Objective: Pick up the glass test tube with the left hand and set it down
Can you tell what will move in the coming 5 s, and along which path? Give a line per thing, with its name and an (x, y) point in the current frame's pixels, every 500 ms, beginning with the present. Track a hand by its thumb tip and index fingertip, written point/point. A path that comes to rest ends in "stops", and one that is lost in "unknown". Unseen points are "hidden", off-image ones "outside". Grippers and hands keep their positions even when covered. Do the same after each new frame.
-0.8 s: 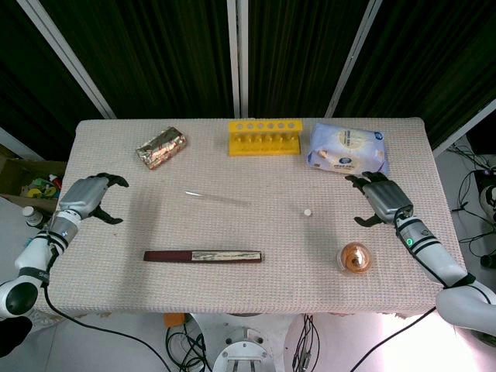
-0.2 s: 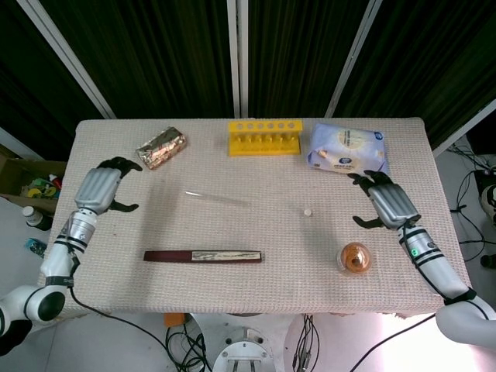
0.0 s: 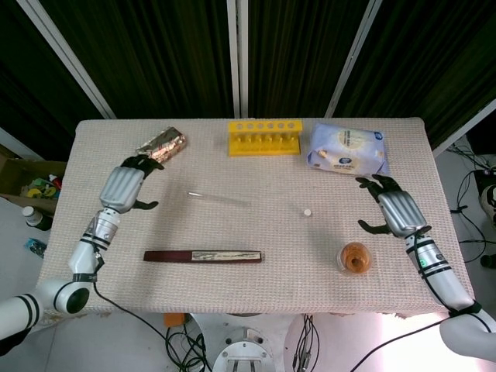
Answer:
glass test tube: (217, 198) (217, 198) (217, 198) (217, 198) (217, 198) (211, 195) (198, 194) (191, 199) (189, 202) stops
left robot hand: (158, 203)/(164, 168) (210, 206)/(222, 177) (226, 210)/(234, 188) (225, 207)/(230, 193) (223, 204)/(226, 195) (220, 199)/(222, 191) (211, 197)/(212, 189) (206, 202)/(207, 195) stops
right robot hand: (358, 221)/(356, 179) (369, 226)/(368, 184) (371, 225)/(371, 184) (371, 226)/(372, 185) (372, 226)/(372, 186) (367, 230)/(367, 189) (344, 229)/(338, 194) (319, 223)/(311, 199) (311, 218)/(305, 204) (308, 216)/(304, 206) (309, 215)/(306, 206)

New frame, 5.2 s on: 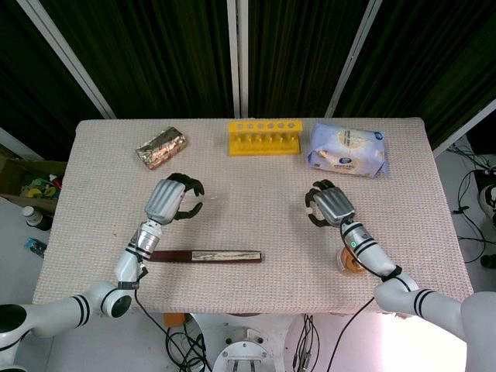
glass test tube: (186, 200) (204, 202) (225, 205) (228, 204) (230, 204) (230, 203) (228, 203) (226, 202) (226, 202) (210, 197) (211, 197)
small white stopper: (309, 211) (299, 191) (274, 189) (272, 194) (268, 195) (263, 194) (259, 192) (258, 193) (257, 194) (240, 196) (241, 200)
left robot hand: (201, 202)/(203, 195) (214, 203)/(215, 195) (235, 206)/(236, 198) (237, 206)/(238, 197) (238, 205)/(240, 197) (240, 204)/(242, 196) (239, 203)/(241, 194) (237, 202)/(238, 194) (235, 203)/(237, 194) (217, 202)/(219, 195) (215, 205)/(221, 188)
right robot hand: (309, 215)/(308, 206) (299, 196)/(298, 187) (274, 194)/(272, 184) (273, 198)/(270, 189) (270, 200)/(267, 190) (264, 199)/(261, 189) (261, 197)/(258, 188) (259, 197)/(256, 188) (262, 203)/(250, 174) (314, 201)/(307, 163) (336, 203)/(333, 165)

